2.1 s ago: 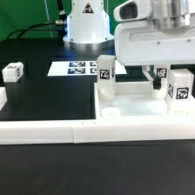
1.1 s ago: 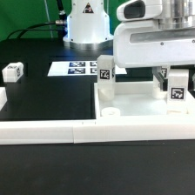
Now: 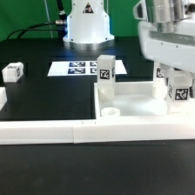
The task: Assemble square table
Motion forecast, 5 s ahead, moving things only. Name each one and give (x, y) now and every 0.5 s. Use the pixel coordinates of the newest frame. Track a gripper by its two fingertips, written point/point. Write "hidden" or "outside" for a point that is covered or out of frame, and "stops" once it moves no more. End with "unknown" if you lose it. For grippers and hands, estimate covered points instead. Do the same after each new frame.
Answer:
white tagged table leg: (106, 75) (106, 75) (106, 75) (106, 75) (106, 75) (106, 75) (106, 75) (106, 75) (106, 75) (106, 75) (107, 71)
gripper: (177, 88)/(192, 96) (160, 91)/outside (157, 91)/outside (168, 90)/(186, 91) (177, 88)/(187, 93) (179, 88)/(184, 96) (166, 88)/(193, 98) (158, 91)/outside (163, 93)/(190, 93) (169, 92)/(184, 95) (174, 90)/(179, 97)

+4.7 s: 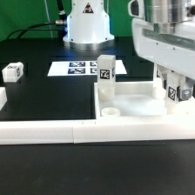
white square tabletop: (144, 103) (143, 100) (142, 98) (142, 101) (142, 103) stops
white tagged table leg: (106, 75) (107, 68) (107, 66) (105, 70) (103, 74) stops
white tagged table leg: (161, 73) (162, 68) (162, 66) (160, 69) (158, 72) stops
gripper: (170, 91)/(182, 96) (177, 90)/(179, 97) (175, 90)/(174, 97) (176, 81)/(176, 96) (172, 63)/(174, 74) (170, 63)/(174, 75) (110, 47)/(123, 51) (104, 49)/(129, 51) (56, 58)/(86, 58) (0, 70)/(31, 69) outside/(27, 69)

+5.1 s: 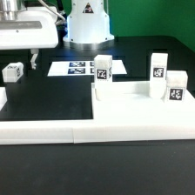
white tagged table leg: (13, 72) (13, 72) (13, 72) (13, 72) (13, 72) (13, 72) (15, 72) (16, 72) (14, 60) (23, 56) (35, 54)
gripper: outside/(27, 69) outside/(17, 66) outside/(23, 64) (0, 71)/(26, 67) outside/(24, 69) outside/(21, 71) (4, 71)/(24, 71) (9, 72)/(20, 72) (7, 65)/(19, 65) (2, 48)/(14, 48) (27, 47)/(41, 49)

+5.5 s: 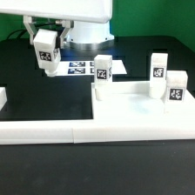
white tagged table leg: (48, 52) (96, 53) (97, 64) (100, 74) (104, 81) (107, 85) (109, 88) (110, 90) stops
gripper: (41, 44)/(57, 46) (97, 47)/(115, 47) (94, 50)/(112, 51) (95, 67)/(112, 68) (98, 71)/(115, 73) (101, 74)/(119, 75) (102, 80)/(120, 82) (104, 81)/(121, 83) (93, 80)/(132, 85) (90, 78)/(130, 83) (88, 61)/(130, 62)

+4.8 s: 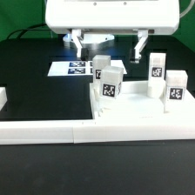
white tagged table leg: (111, 90) (108, 90) (106, 90) (106, 89) (108, 90) (109, 90) (110, 90) (110, 91) (111, 91) (109, 91) (107, 92)
gripper: (87, 60)/(129, 62) (84, 65)/(125, 67) (87, 78)/(126, 81) (88, 82)/(127, 85) (100, 82)/(116, 85) (99, 83)/(110, 88) (100, 83)/(100, 89) (101, 81)/(114, 92) (96, 81)/(124, 89) (92, 84)/(124, 87) (101, 84)/(115, 87)

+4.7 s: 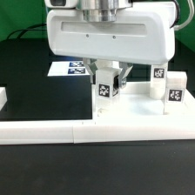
white tagged table leg: (108, 91) (106, 92) (106, 92) (108, 92) (109, 92) (110, 92) (108, 93) (102, 93) (104, 93) stops
white tagged table leg: (104, 75) (104, 75) (104, 75) (104, 75) (104, 75) (104, 75) (104, 75) hidden hidden (100, 75) (100, 75)
gripper: (99, 84)/(116, 87) (102, 84)/(113, 88) (106, 84)/(104, 90) (103, 85)/(114, 93) (94, 86)/(122, 92) (93, 88)/(129, 91) (104, 88)/(118, 91) (101, 88)/(106, 94) (105, 89)/(101, 95) (101, 87)/(123, 94) (89, 89)/(125, 92)

